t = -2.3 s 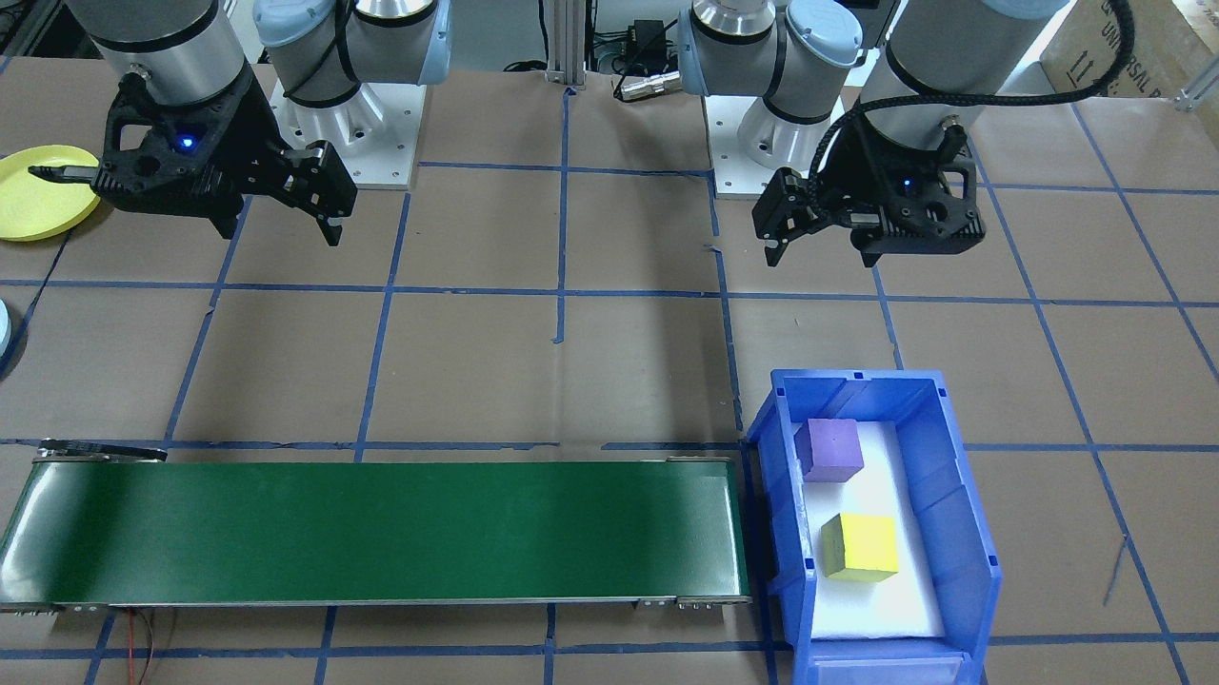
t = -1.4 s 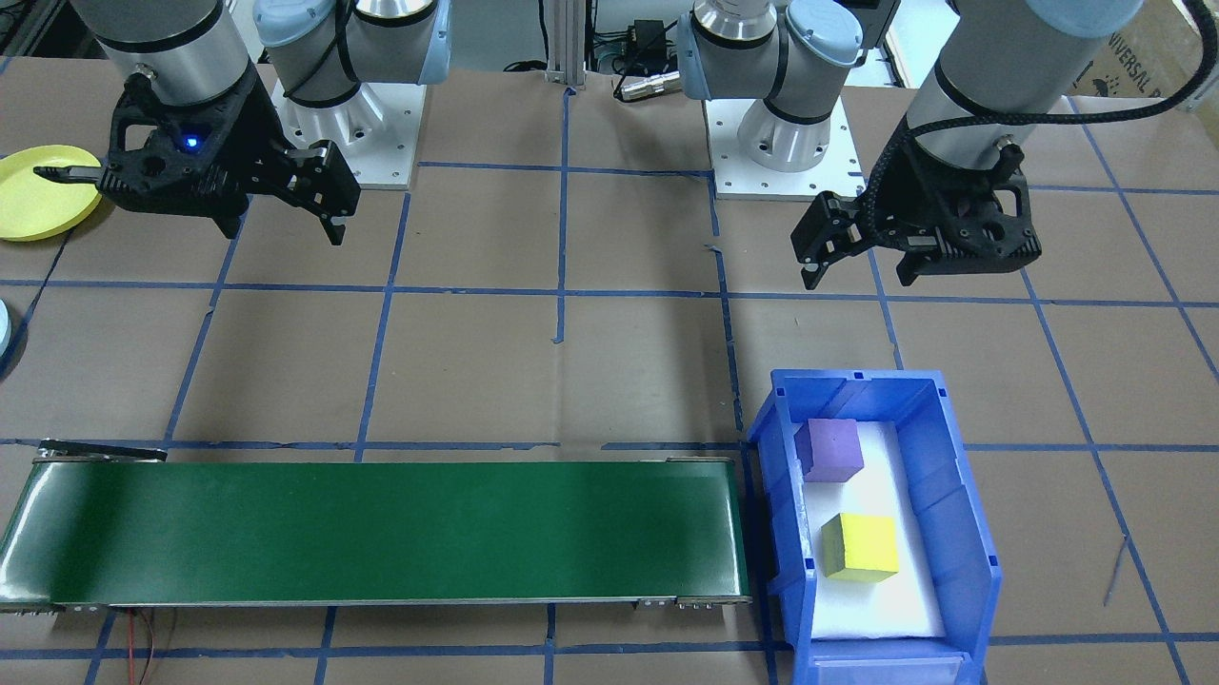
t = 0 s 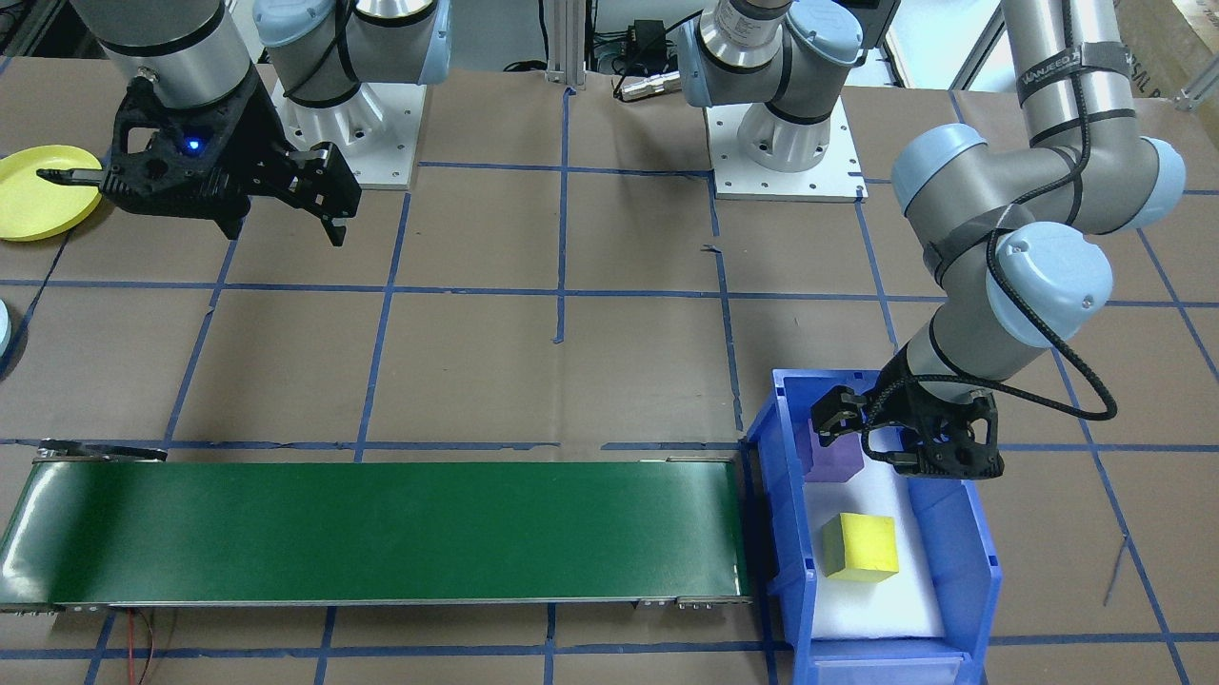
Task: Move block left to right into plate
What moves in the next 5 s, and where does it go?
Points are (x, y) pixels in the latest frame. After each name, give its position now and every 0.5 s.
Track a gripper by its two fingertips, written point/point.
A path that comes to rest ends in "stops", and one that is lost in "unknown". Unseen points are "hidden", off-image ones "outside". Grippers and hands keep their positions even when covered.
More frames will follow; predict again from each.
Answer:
right gripper: (823, 443)/(903, 457) (817, 443)/(894, 457) (811, 442)/(885, 457) (807, 443)/(880, 458) (806, 446)/(879, 461) (816, 457)/(891, 471) (838, 477)/(918, 489) (846, 506)/(928, 518) (852, 537)/(934, 550) (857, 568)/(939, 582) (854, 591)/(934, 605)

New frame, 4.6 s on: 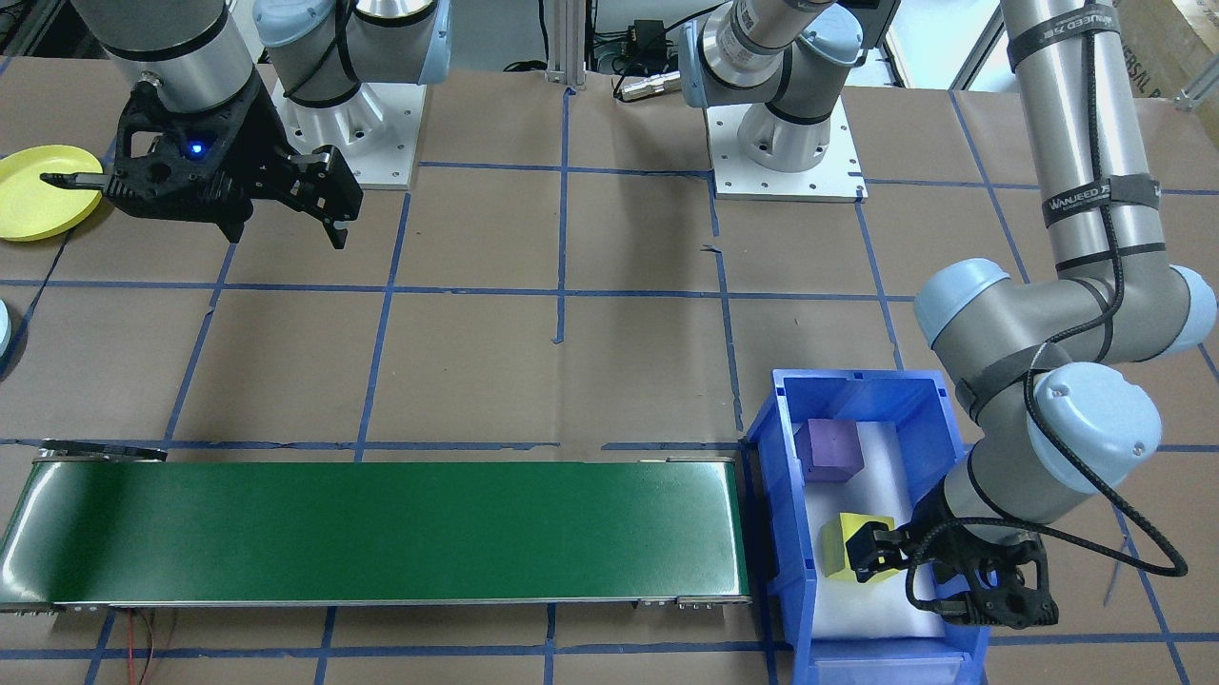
yellow block: (859, 546) (859, 546) (859, 546) (860, 546) (867, 547) (874, 548) (815, 514) (722, 461) (666, 487) (627, 553) (592, 555)
right gripper: (859, 577)/(941, 592) (852, 597)/(931, 610) (843, 594)/(922, 607) (837, 588)/(914, 599) (841, 577)/(915, 586) (844, 567)/(916, 573) (784, 525)/(860, 526) (690, 466)/(773, 461) (635, 487)/(711, 483) (600, 545)/(662, 547) (647, 502)/(727, 503)

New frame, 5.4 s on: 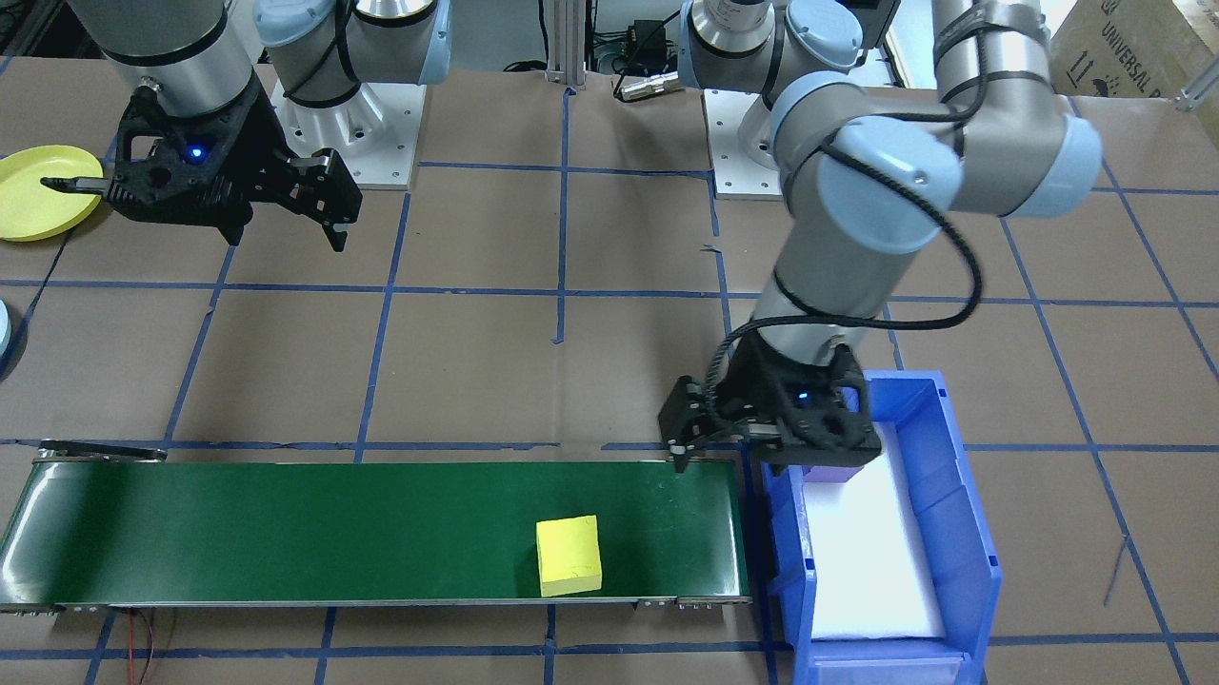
yellow block: (568, 556) (537, 555) (506, 554) (475, 554) (443, 554) (412, 554) (381, 554) (350, 554) (320, 555) (289, 555) (257, 556)
purple block: (829, 449) (829, 449) (829, 449) (829, 449) (829, 449) (829, 449) (829, 449) (833, 448) (840, 446) (846, 444) (799, 461)
left gripper: (337, 249)/(232, 244) (329, 251)/(224, 245) (321, 252)/(216, 247) (313, 254)/(208, 247) (305, 256)/(200, 247) (232, 305)/(131, 297) (140, 367)/(44, 360) (116, 407)/(21, 410) (109, 443)/(14, 457) (101, 479)/(8, 504) (98, 501)/(6, 527)
right gripper: (680, 470)/(775, 470) (742, 468)/(832, 470) (805, 467)/(889, 470) (832, 463)/(912, 469) (820, 455)/(895, 467) (811, 448)/(884, 462) (803, 441)/(874, 458) (808, 437)/(878, 448) (816, 434)/(886, 437) (824, 431)/(893, 426) (777, 448)/(844, 445)

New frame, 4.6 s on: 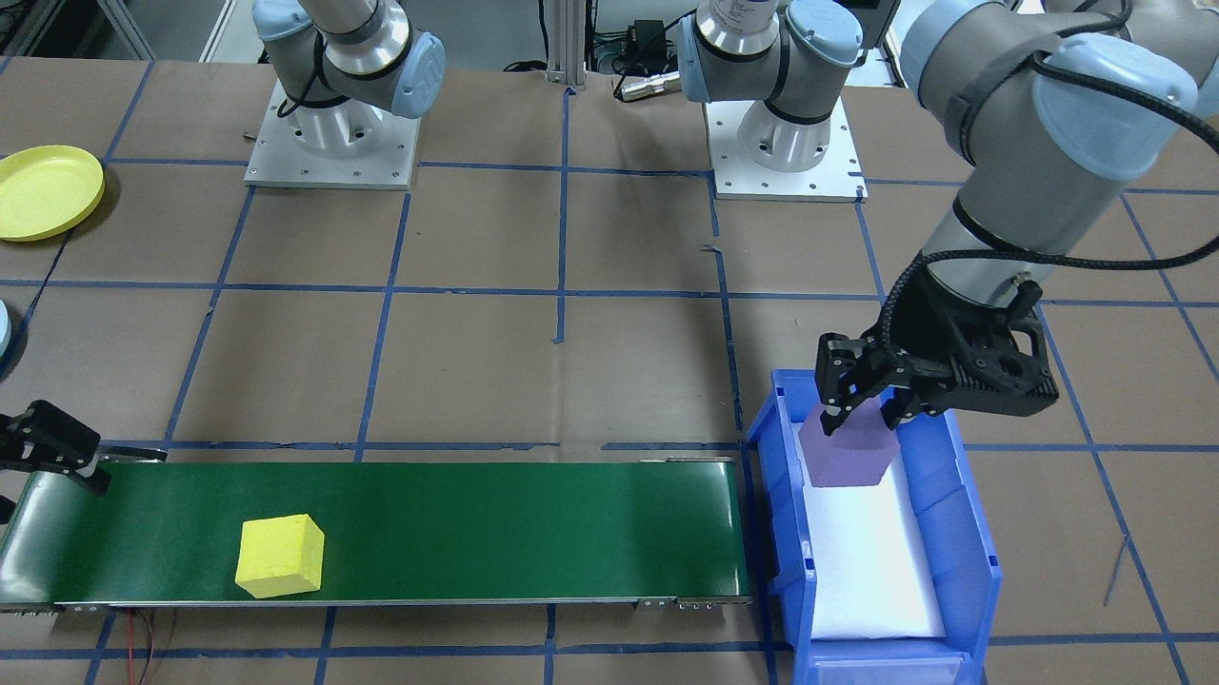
yellow block: (280, 556) (247, 556) (214, 556) (181, 556) (149, 556) (115, 557) (77, 548) (37, 533) (2, 519) hidden hidden
purple block: (848, 443) (779, 469) (709, 494) (661, 510) (633, 512) (603, 512) (573, 512) (544, 513) (515, 514) (483, 514) (451, 514)
left gripper: (99, 489)/(6, 518) (98, 506)/(6, 531) (96, 522)/(7, 545) (98, 536)/(12, 554) (104, 545)/(20, 559) (106, 553)/(22, 564) (84, 547)/(17, 556) (49, 533)/(8, 542) (17, 521)/(0, 529) outside outside
right gripper: (827, 430)/(895, 422) (756, 455)/(822, 454) (685, 480)/(749, 485) (644, 490)/(712, 501) (652, 467)/(734, 478) (692, 409)/(791, 417) (716, 363)/(821, 371) (731, 325)/(835, 333) (744, 291)/(847, 298) stops

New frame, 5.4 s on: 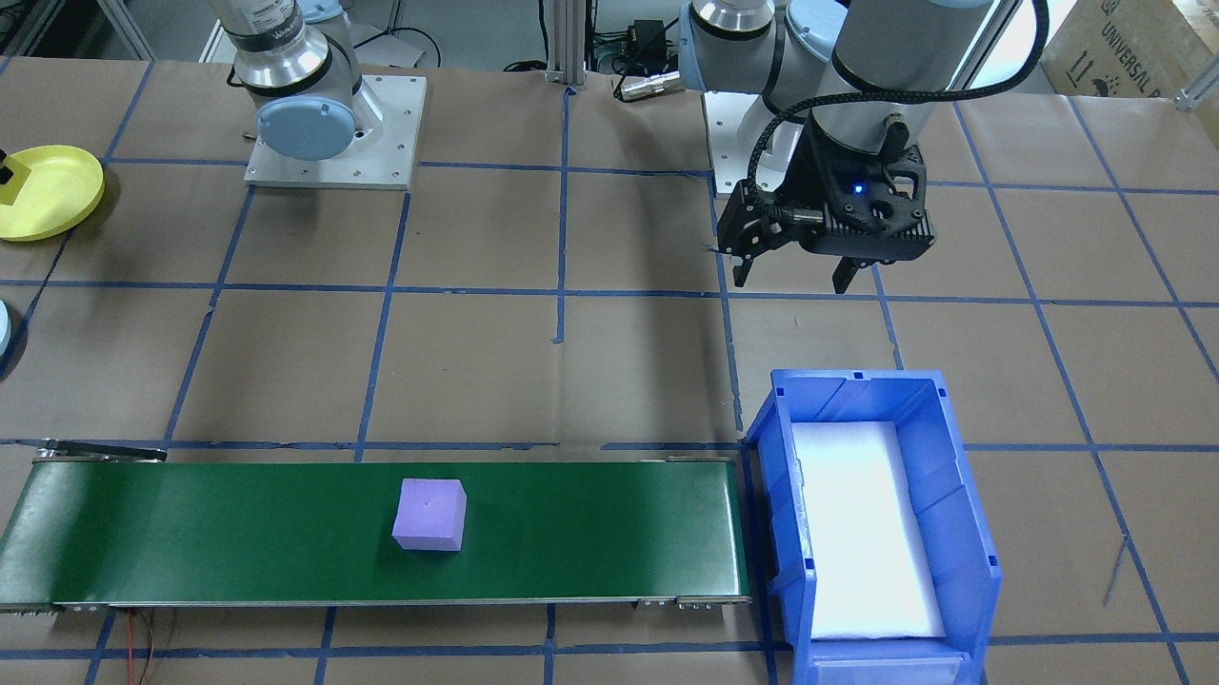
yellow block: (2, 179) (32, 182) stops
purple block: (429, 514) (396, 514) (364, 515) (331, 516) (300, 516) (268, 516) (236, 516) (203, 516) (170, 516) (147, 516) hidden
left gripper: (8, 181)/(0, 186) (19, 177)/(0, 190) outside outside outside outside (163, 489)/(82, 500) (170, 503)/(88, 508) (177, 517)/(95, 516) (183, 527)/(99, 521) outside

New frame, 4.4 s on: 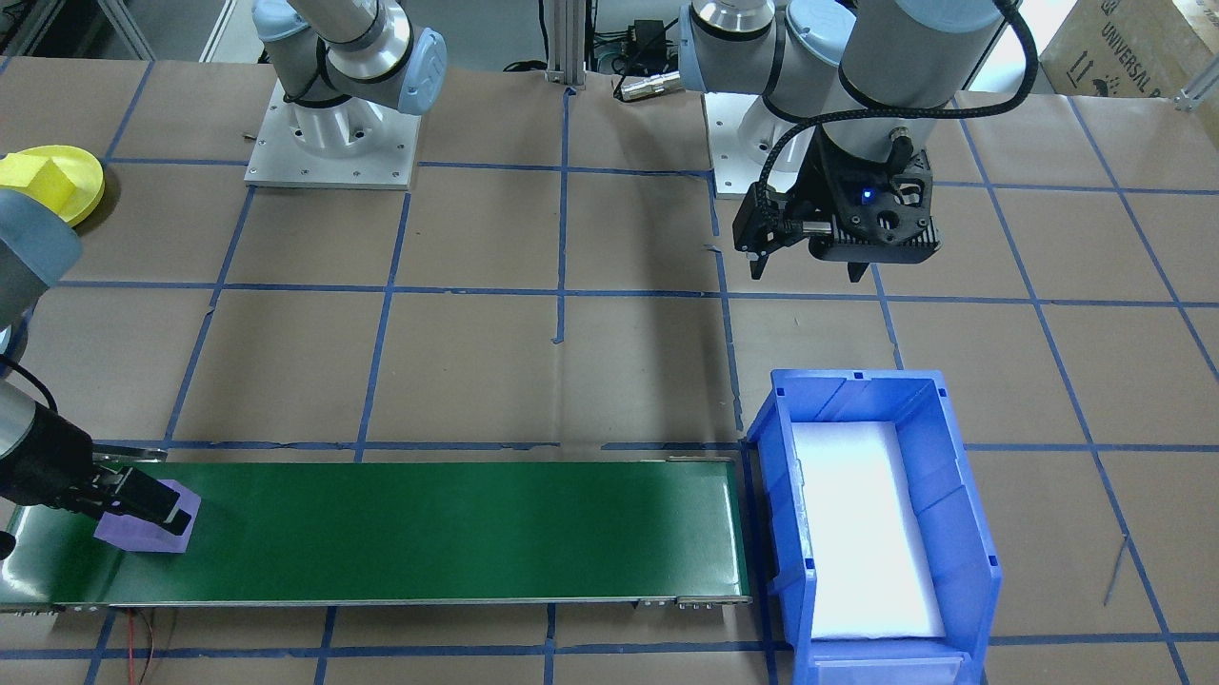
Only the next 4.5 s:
left gripper: (183, 527)/(99, 521) outside outside outside outside outside (45, 320)/(27, 326) (152, 299)/(101, 300) (259, 278)/(175, 275) (337, 263)/(229, 257)

